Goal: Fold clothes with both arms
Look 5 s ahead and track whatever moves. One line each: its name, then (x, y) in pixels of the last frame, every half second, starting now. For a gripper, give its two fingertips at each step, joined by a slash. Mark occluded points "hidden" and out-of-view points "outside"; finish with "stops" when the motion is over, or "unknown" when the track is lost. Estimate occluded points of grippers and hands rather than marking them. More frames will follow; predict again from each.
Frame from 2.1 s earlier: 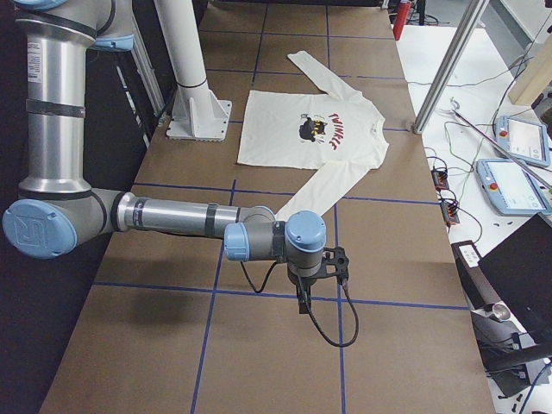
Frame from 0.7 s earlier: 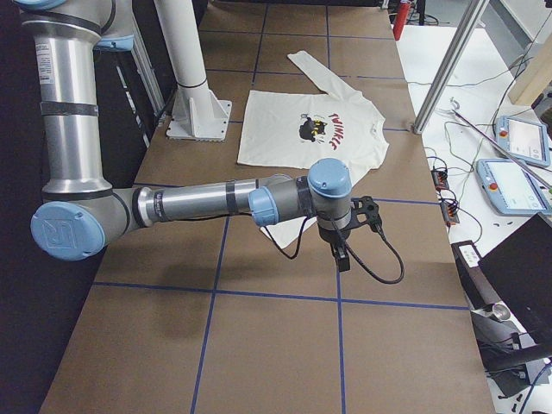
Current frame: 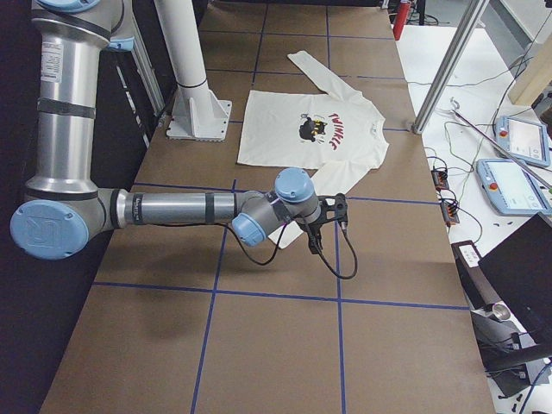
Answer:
cream long-sleeve shirt with cat print: (316, 138) (316, 138) (316, 138) (316, 138) (316, 137) (316, 135) (316, 134) (315, 131) (314, 128) stops
robot's right gripper: (317, 222)/(319, 248) (302, 229)/(300, 247) (290, 235)/(290, 249) (285, 238)/(285, 251) (286, 239)/(286, 239) (301, 212)/(301, 213) (336, 156)/(336, 156) (356, 91)/(356, 91) (352, 79)/(352, 80) (341, 85)/(341, 86) (342, 77)/(340, 83)

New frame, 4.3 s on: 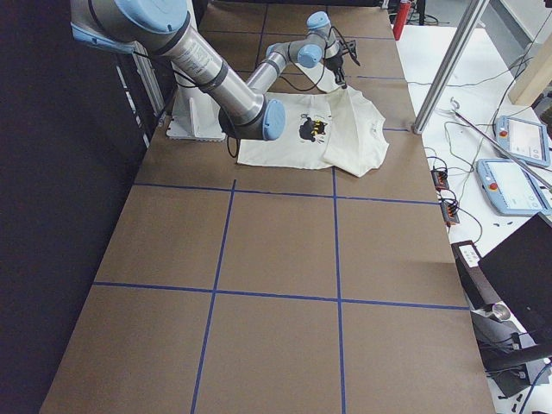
robot's left gripper: outside outside outside outside (332, 17)/(321, 22) (312, 33)/(301, 39) (303, 43)/(292, 50) (300, 49)/(288, 55) (298, 51)/(286, 58) (296, 54)/(288, 59) (294, 56)/(293, 56)
robot's right gripper: (345, 87)/(345, 88) (340, 82)/(340, 83) (347, 71)/(344, 82) (368, 78)/(366, 90) (380, 114)/(385, 129) (378, 159)/(389, 179) (362, 185)/(374, 206) (360, 189)/(371, 210) stops

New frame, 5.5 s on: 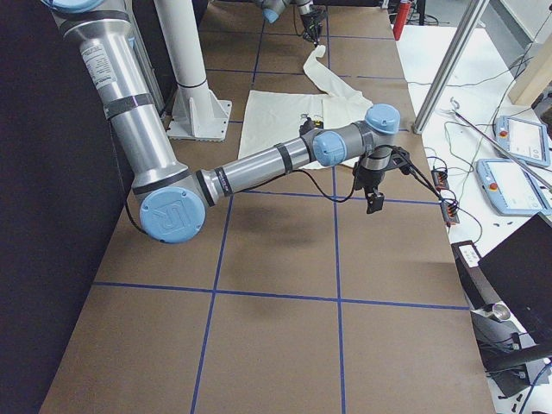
robot's left gripper: (320, 48)/(320, 48) (352, 42)/(351, 42) (366, 63)/(366, 63) (347, 102)/(347, 102) (340, 117)/(339, 121) (332, 119)/(327, 129) (343, 99)/(336, 109) (359, 65)/(349, 75) (369, 43)/(358, 54) (370, 33)/(359, 42) (369, 33)/(358, 42)
robot's right gripper: (358, 191)/(370, 212) (359, 190)/(370, 212) (359, 190)/(371, 212) (359, 191)/(370, 212) (359, 191)/(370, 213) (359, 189)/(370, 210) (356, 172)/(365, 192) (351, 144)/(357, 161) (346, 125)/(352, 136) (341, 122)/(348, 128) (338, 126)/(347, 128)

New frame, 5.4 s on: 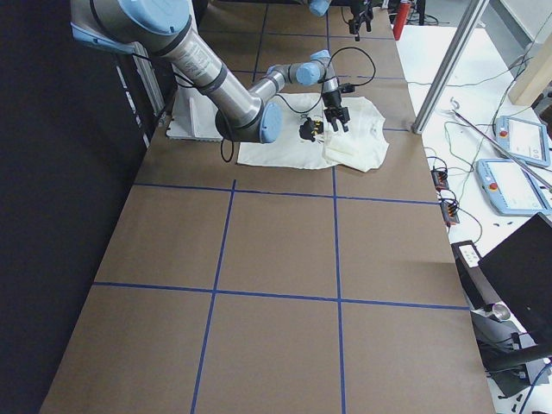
robot's left gripper: (369, 33)/(358, 42) (368, 33)/(358, 42) (368, 34)/(357, 42) (368, 34)/(357, 43) (367, 34)/(357, 43) (367, 34)/(357, 43) (368, 34)/(357, 43) (368, 35)/(357, 43) (368, 35)/(357, 43) (368, 35)/(357, 43) (356, 42)/(348, 50)
robot's right gripper: (337, 132)/(346, 132) (335, 134)/(345, 134) (335, 134)/(344, 134) (338, 134)/(343, 134) (340, 134)/(342, 134) (343, 133)/(343, 133) (346, 145)/(346, 145) (344, 155)/(344, 155) (341, 160)/(341, 160) (332, 150)/(336, 156) (329, 125)/(332, 139)

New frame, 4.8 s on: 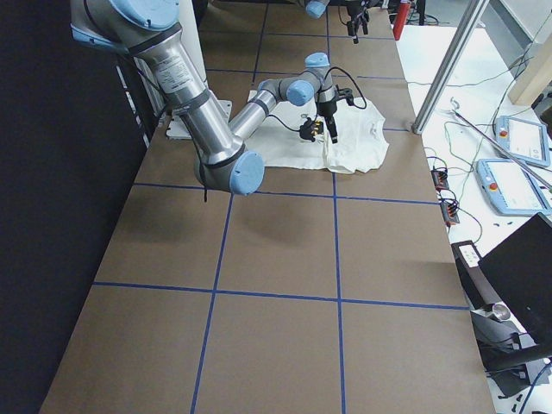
robot's left gripper: (365, 37)/(356, 45) (337, 50)/(332, 57) (303, 71)/(302, 76) (275, 85)/(274, 90) (262, 89)/(261, 93) (256, 90)/(255, 94) (255, 90)/(254, 95) (255, 91)/(254, 94) (255, 92)/(254, 94) (256, 92)/(256, 92) (257, 89)/(257, 89)
robot's right gripper: (331, 132)/(335, 143) (320, 122)/(319, 139) (289, 128)/(282, 144) (267, 138)/(259, 152) (264, 139)/(256, 153) (264, 139)/(256, 154) (264, 139)/(256, 154) (264, 139)/(256, 154) (263, 139)/(256, 154) (262, 139)/(254, 153) (258, 141)/(250, 156)

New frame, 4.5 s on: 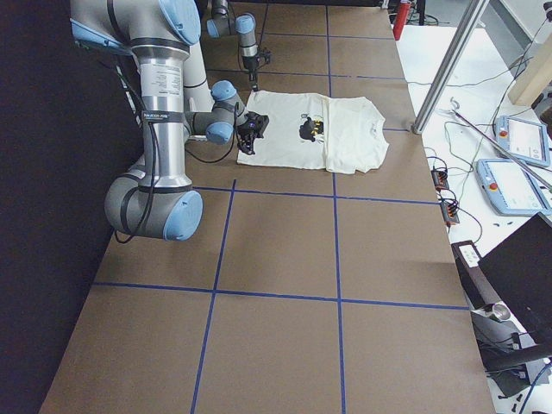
cream long-sleeve shirt with cat print: (313, 132) (313, 132) (313, 132) (313, 132) (313, 132) (312, 128) (309, 121) (308, 116) (319, 120) (329, 124) (331, 125)
robot's left gripper: (256, 92)/(256, 92) (257, 89)/(257, 89) (257, 88)/(257, 88) (258, 87)/(258, 87) (258, 87)/(258, 87) (258, 86)/(258, 86) (254, 65)/(253, 65) (261, 46)/(261, 47) (291, 45)/(291, 45) (321, 49)/(321, 49) (343, 69)/(343, 69)
robot's right gripper: (262, 139)/(254, 153) (257, 142)/(249, 157) (245, 154)/(237, 167) (238, 159)/(233, 168) (237, 161)/(234, 166) (240, 163)/(240, 163) (244, 145)/(244, 145) (244, 112)/(244, 112) (278, 108)/(278, 108) (323, 117)/(323, 117) (352, 134)/(352, 134)

